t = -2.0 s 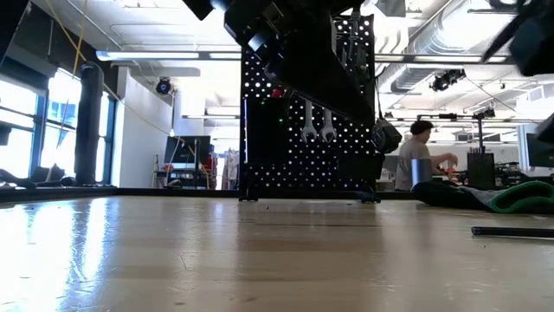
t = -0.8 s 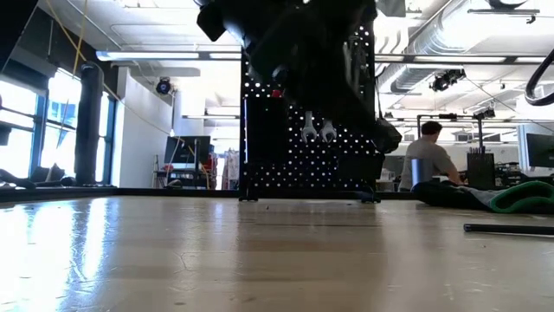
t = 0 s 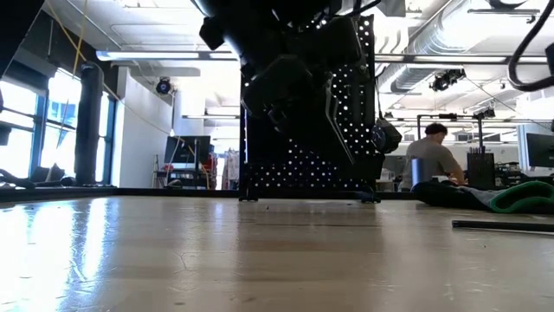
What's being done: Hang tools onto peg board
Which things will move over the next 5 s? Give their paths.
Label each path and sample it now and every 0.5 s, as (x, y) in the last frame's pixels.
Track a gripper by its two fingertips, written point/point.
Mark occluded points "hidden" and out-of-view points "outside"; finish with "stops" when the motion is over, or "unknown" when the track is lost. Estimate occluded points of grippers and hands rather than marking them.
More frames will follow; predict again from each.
blue T-handle hex key: (517, 228) (514, 229) (488, 224) (448, 218) (395, 217) (381, 215) (381, 215) (381, 215) (381, 215) (384, 215) (395, 216)
robot's left gripper: (353, 147)/(352, 147) (348, 150)/(346, 151) (331, 157)/(330, 158) (290, 129)/(289, 128) (297, 146)/(295, 145) (302, 138)/(300, 138) (322, 139)/(319, 141) (341, 167)/(339, 172) (320, 191)/(316, 195) (309, 220)/(308, 220) (315, 217)/(315, 217)
robot's right gripper: outside outside outside (442, 205)/(442, 205) (369, 214)/(369, 214) (331, 183)/(331, 183) (377, 138)/(375, 139) (455, 149)/(440, 158) (477, 159)/(460, 164) (447, 202)/(436, 200) (463, 191)/(464, 197)

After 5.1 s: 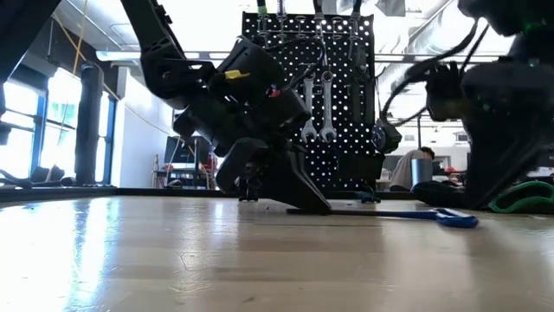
blue T-handle hex key: (398, 216) (405, 217) (411, 217) (413, 218) (412, 218) (422, 203) (421, 214) stops
robot's left gripper: (320, 213)/(320, 213) (322, 214)/(322, 214) (332, 206)/(332, 206) (334, 205)/(334, 205) (335, 197)/(335, 197) (344, 177)/(344, 177) (341, 177)/(341, 177) (359, 150)/(358, 152) (402, 167)/(403, 169) (427, 174)/(428, 176) (424, 203)/(426, 205)
robot's right gripper: (468, 200)/(471, 206) (463, 205)/(474, 219) (453, 198)/(468, 213) (432, 169)/(444, 188) (422, 176)/(422, 186) (427, 183)/(423, 188) (418, 166)/(415, 171) (445, 171)/(439, 176) (492, 175)/(484, 179) (497, 171)/(489, 175) (499, 171)/(491, 175)

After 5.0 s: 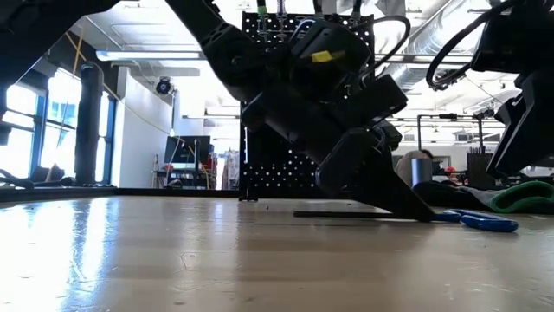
blue T-handle hex key: (421, 218) (416, 191) (412, 164) (409, 127) (406, 84) (407, 68) (406, 71) (397, 68) (390, 78) (370, 89) (352, 88)
robot's left gripper: (424, 203)/(426, 205) (417, 202)/(417, 202) (413, 160)/(413, 160) (407, 110)/(407, 110) (408, 63)/(408, 63) (418, 41)/(418, 41) (416, 40)/(416, 40) (389, 72)/(389, 73) (362, 43)/(363, 40) (363, 25)/(361, 8) (364, 24)/(363, 7)
robot's right gripper: (499, 171)/(491, 175) (513, 175)/(509, 182) (514, 135)/(519, 150) (474, 110)/(485, 134) (449, 70)/(459, 100) (445, 56)/(450, 77) (438, 58)/(438, 61) (433, 30)/(434, 33) (418, 54)/(418, 56) (394, 56)/(393, 58) (377, 63)/(376, 65)

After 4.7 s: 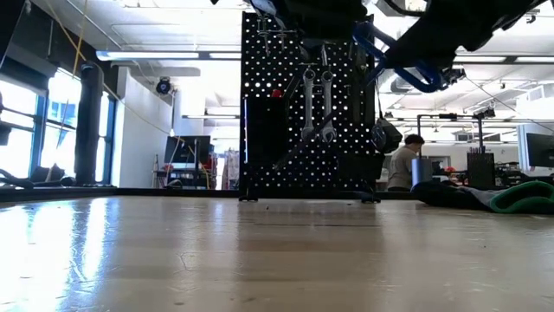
blue T-handle hex key: (359, 89) (348, 87) (339, 89) (329, 90) (314, 75) (270, 22) (238, 19) (239, 32) (247, 53) (253, 68) (255, 85)
robot's left gripper: (366, 19)/outside (364, 29)/(363, 15) (367, 27)/(366, 20) (364, 29)/(364, 27) (326, 18)/(325, 17) outside outside outside (231, 3)/(231, 2) (239, 25)/(240, 24) (246, 51)/(247, 51)
robot's right gripper: (386, 60)/(385, 62) (373, 59)/(372, 60) (371, 59)/(370, 61) (371, 62)/(369, 65) (387, 67)/(383, 81) (406, 55)/(401, 67) (415, 55)/(409, 68) (415, 53)/(409, 66) (410, 47)/(406, 62) stops

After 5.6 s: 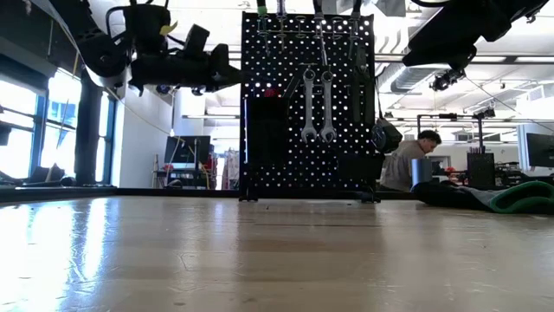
robot's left gripper: (249, 68)/(251, 67) (246, 66)/(252, 61) (221, 26)/(225, 13) outside outside outside outside (143, 0)/outside outside (156, 37)/(150, 21) (153, 56)/(142, 41)
robot's right gripper: (409, 48)/(405, 62) (410, 48)/(405, 62) (415, 60)/(409, 71) (430, 85)/(424, 93) (434, 96)/(430, 103) (437, 100)/(433, 106) (469, 112)/(463, 121) (440, 23)/(430, 35) outside/(457, 4) (469, 23)/(454, 35) (450, 45)/(439, 58)

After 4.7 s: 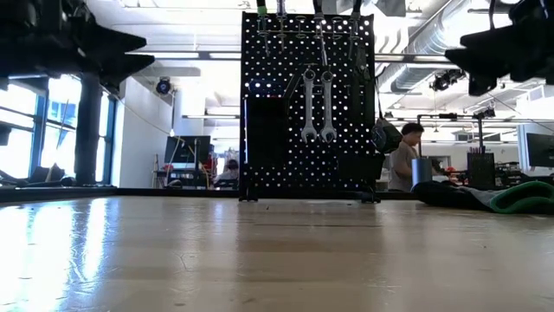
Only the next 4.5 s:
robot's left gripper: (156, 48)/(149, 33) (152, 56)/(141, 41) stops
robot's right gripper: (461, 40)/(447, 52) (443, 55)/(435, 68) (443, 62)/(435, 75) stops

